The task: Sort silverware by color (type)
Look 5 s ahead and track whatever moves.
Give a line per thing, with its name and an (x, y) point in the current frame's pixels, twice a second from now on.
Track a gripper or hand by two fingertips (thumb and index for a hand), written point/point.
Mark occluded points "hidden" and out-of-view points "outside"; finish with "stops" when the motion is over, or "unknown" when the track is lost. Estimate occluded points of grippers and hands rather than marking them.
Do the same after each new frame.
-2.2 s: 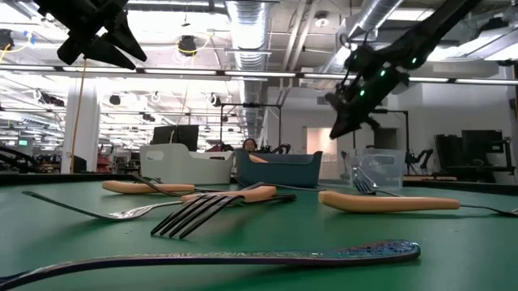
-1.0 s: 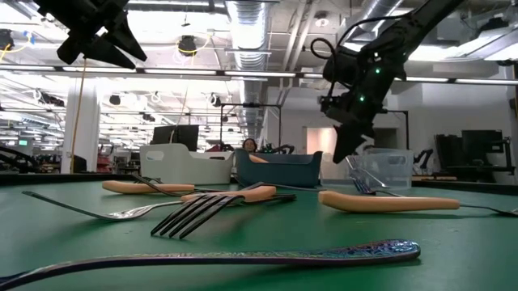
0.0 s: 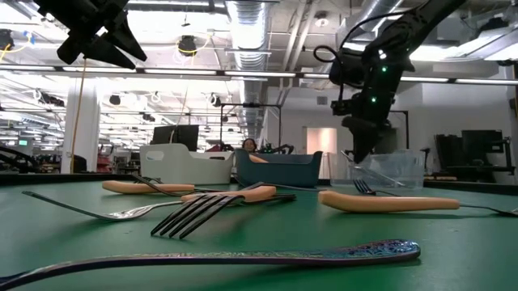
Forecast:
robot's right gripper: (356, 164)/(356, 164) (376, 135)/(377, 135) (414, 150)/(414, 150) (441, 150)/(441, 150) (441, 161)/(441, 161) (424, 167)/(424, 167) (428, 151)/(428, 151) (419, 161)/(419, 161) (413, 153)/(414, 153) (371, 111)/(371, 111) (365, 93)/(364, 97)

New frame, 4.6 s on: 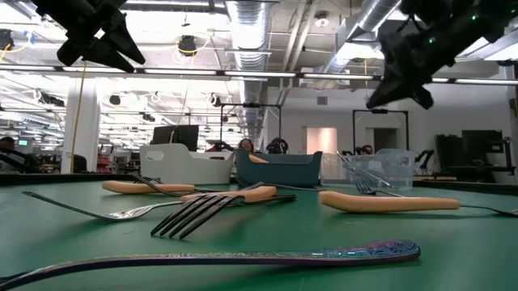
iridescent fork: (387, 193) (387, 193) (387, 193) (387, 193) (387, 193) (387, 193) (387, 193) (389, 193) (393, 194) (394, 192) (342, 149)
robot's right gripper: (366, 106)/(366, 106) (369, 95)/(368, 100) (403, 138)/(406, 144) (387, 133)/(399, 140) (384, 163)/(397, 165) (377, 184)/(393, 183) (376, 183)/(393, 183) (373, 182)/(392, 183) (377, 200)/(395, 199) (385, 196)/(386, 196) (323, 146)/(323, 146)

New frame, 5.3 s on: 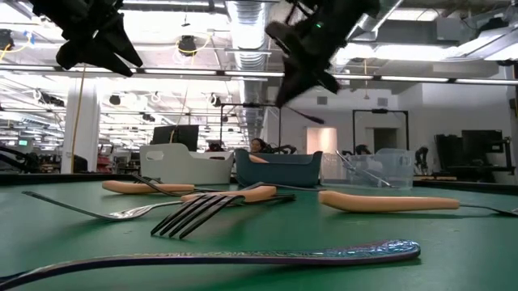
iridescent fork: (295, 111) (249, 79) (212, 79) (183, 101) (183, 111) (184, 123) (198, 116) (213, 109) (222, 104) hidden hidden
robot's left gripper: (133, 74)/(141, 66) (133, 74)/(142, 66) (132, 75)/(141, 67) (131, 76)/(140, 67) (130, 76)/(140, 68) (128, 78)/(138, 70) (127, 79)/(137, 71) stops
robot's right gripper: (276, 104)/(276, 104) (243, 68)/(243, 68) (209, 77)/(209, 77) (185, 102)/(185, 102) (179, 101)/(179, 101) (178, 113)/(178, 113) (176, 121)/(176, 121) (183, 98)/(183, 98) (212, 115)/(212, 115) (190, 103)/(190, 103) (193, 135)/(193, 135)

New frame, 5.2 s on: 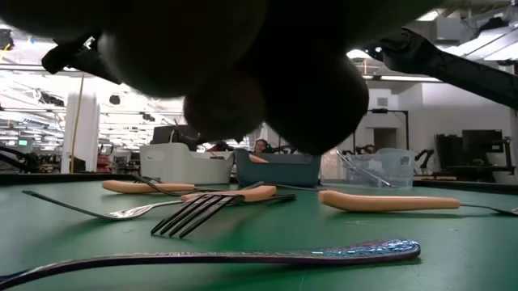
human hand: (320, 141)/(223, 129) (322, 166)/(227, 155) (324, 162)/(231, 154) outside outside outside outside outside outside outside outside
robot's left gripper: (123, 82)/(133, 75) (122, 82)/(133, 75) (122, 82)/(133, 75) (122, 82)/(133, 75) (122, 84)/(132, 76) (117, 87)/(123, 80) (145, 82)/(141, 75) (145, 137)/(134, 135) (148, 163)/(135, 163) (127, 178)/(113, 180) (129, 188)/(114, 191)
robot's right gripper: (195, 141)/(195, 141) (194, 142)/(194, 142) (194, 143)/(194, 141) (193, 132)/(193, 130) (227, 59)/(227, 58) (284, 8)/(284, 10) outside outside outside stops

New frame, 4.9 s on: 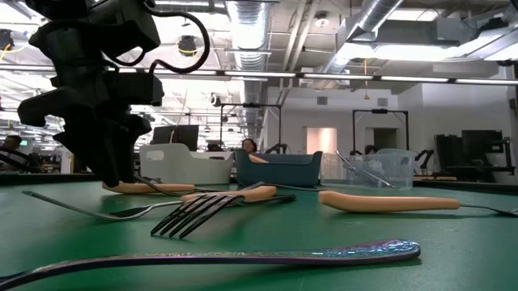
orange-handled fork: (159, 188) (159, 188) (162, 183) (172, 135) (179, 57) (176, 13) hidden hidden hidden (176, 1) (212, 27)
robot's left gripper: (132, 183)/(119, 186) (129, 201)/(116, 203) (124, 202)/(120, 203) (150, 141)/(149, 139) (166, 72)/(168, 69) (173, 2)/outside outside outside outside (176, 1)/outside (173, 21)/(175, 5)
robot's right gripper: outside outside outside outside outside outside/(211, 3) outside outside outside outside (209, 15)/(211, 18)

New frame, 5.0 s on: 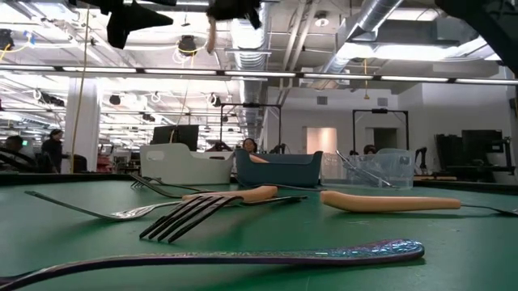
orange-handled fork: (212, 27) (240, 52) (257, 70) (263, 89) (268, 116) (282, 139) (287, 146) (283, 147) (282, 149) (281, 151) (276, 162)
robot's left gripper: (173, 21)/(175, 5) (169, 37)/(174, 21) (169, 49)/(174, 34) (165, 57)/(172, 43) (164, 59)/(171, 45) (161, 65)/(168, 51) (158, 67)/(166, 55) (158, 67)/(166, 55) (155, 70)/(164, 58) stops
robot's right gripper: (209, 15)/(211, 18) (234, 46)/(235, 48) (251, 66)/(252, 67) (256, 88)/(258, 88) (261, 114)/(262, 114) (280, 140)/(280, 140) (283, 148)/(283, 148) (284, 156)/(284, 155) (285, 159)/(285, 158) (286, 165)/(286, 164) (286, 173)/(284, 171)

